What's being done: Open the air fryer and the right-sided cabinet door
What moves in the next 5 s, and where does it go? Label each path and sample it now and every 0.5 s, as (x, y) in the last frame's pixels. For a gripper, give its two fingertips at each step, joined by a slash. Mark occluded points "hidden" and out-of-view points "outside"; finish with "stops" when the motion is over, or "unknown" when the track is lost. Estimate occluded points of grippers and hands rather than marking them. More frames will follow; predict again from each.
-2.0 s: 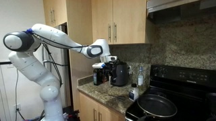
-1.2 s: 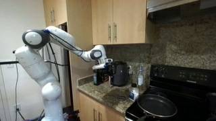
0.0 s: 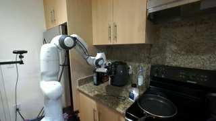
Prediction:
gripper: (110, 77)/(105, 76) (111, 77)/(105, 76) (113, 77)/(108, 76) (113, 77)/(110, 77) (112, 78)/(111, 78) (110, 80)/(109, 79) (109, 81)/(108, 80) (109, 82)/(107, 82) (112, 83)/(107, 83) (115, 82)/(109, 83) (116, 81)/(111, 83)

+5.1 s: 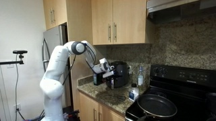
gripper: (117, 80)/(111, 83) (118, 80)/(112, 83) (118, 80)/(113, 84) (119, 80)/(114, 84) (118, 76)/(112, 80) (111, 67)/(107, 72) (107, 59)/(103, 64) (97, 59)/(94, 65) (93, 59)/(91, 65) (88, 51)/(86, 57) (84, 37)/(82, 43)

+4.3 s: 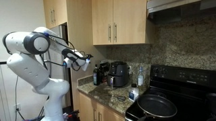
gripper: (92, 57)/(90, 63) (84, 38)/(82, 44) (83, 31)/(81, 37) (87, 20)/(84, 25) (100, 15)/(95, 18) (107, 22)/(102, 23) (114, 37)/(109, 37) (111, 35)/(106, 35) (111, 27)/(106, 28) (117, 35)/(111, 35) (114, 35)/(108, 36)

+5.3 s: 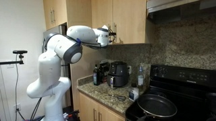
gripper: (115, 34)/(109, 35) (118, 33)/(112, 33) (118, 33)/(115, 34) (115, 34)/(115, 34) (114, 33)/(114, 33) (111, 32)/(111, 32) (98, 23)/(98, 23) (68, 9)/(71, 9) (68, 6)/(70, 6) (81, 13)/(84, 14) (97, 21)/(98, 23)

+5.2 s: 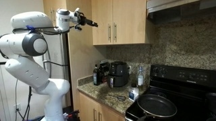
gripper: (97, 24)/(98, 25) (104, 28)/(102, 30) (105, 28)/(102, 31) (114, 25)/(109, 28) (115, 27)/(110, 29) (116, 29)/(111, 30) (117, 31)/(112, 32) (119, 32)/(114, 33) (117, 32)/(116, 32) (116, 32)/(116, 32) (113, 31)/(113, 31)

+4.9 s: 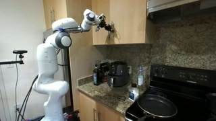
gripper: (113, 31)/(113, 31) (108, 29)/(108, 29) (91, 24)/(91, 24) (90, 20)/(93, 20) (96, 24)/(98, 24) (104, 31)/(102, 32) (107, 32)/(104, 34) (111, 32)/(107, 34) (113, 31)/(109, 34) (118, 32)/(113, 34) (119, 33)/(114, 34)

